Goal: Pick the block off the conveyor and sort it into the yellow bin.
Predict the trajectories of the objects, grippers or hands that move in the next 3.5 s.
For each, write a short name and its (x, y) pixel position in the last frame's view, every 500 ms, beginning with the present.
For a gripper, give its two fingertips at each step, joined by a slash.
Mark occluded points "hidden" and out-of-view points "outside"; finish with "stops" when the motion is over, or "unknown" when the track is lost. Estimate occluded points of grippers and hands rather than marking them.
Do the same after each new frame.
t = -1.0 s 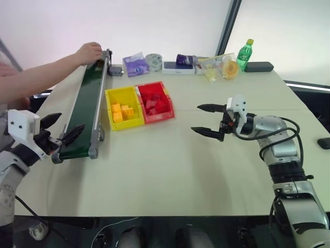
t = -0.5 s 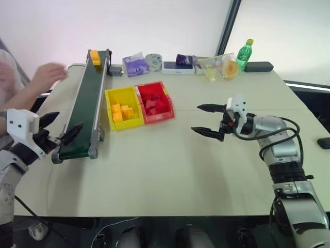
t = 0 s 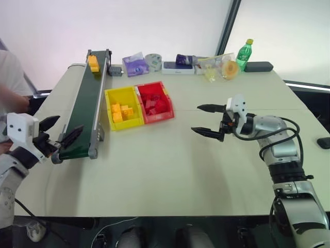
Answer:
orange toy block: (93, 64) (91, 72) (88, 81) (86, 89) (85, 100) (81, 112) (82, 104) (114, 104)
left gripper: (60, 116)/(84, 125) (39, 121)/(67, 125) (47, 115)/(74, 118) (56, 110)/(81, 112) (68, 110)/(91, 112) (74, 114)/(96, 115) (77, 107)/(93, 106) (108, 96)/(125, 94)
right gripper: (197, 107)/(191, 128) (196, 109)/(191, 129) (196, 109)/(190, 129) (195, 109)/(189, 129) (195, 109)/(189, 130) (194, 110)/(188, 130) (196, 104)/(190, 123) (196, 101)/(189, 120)

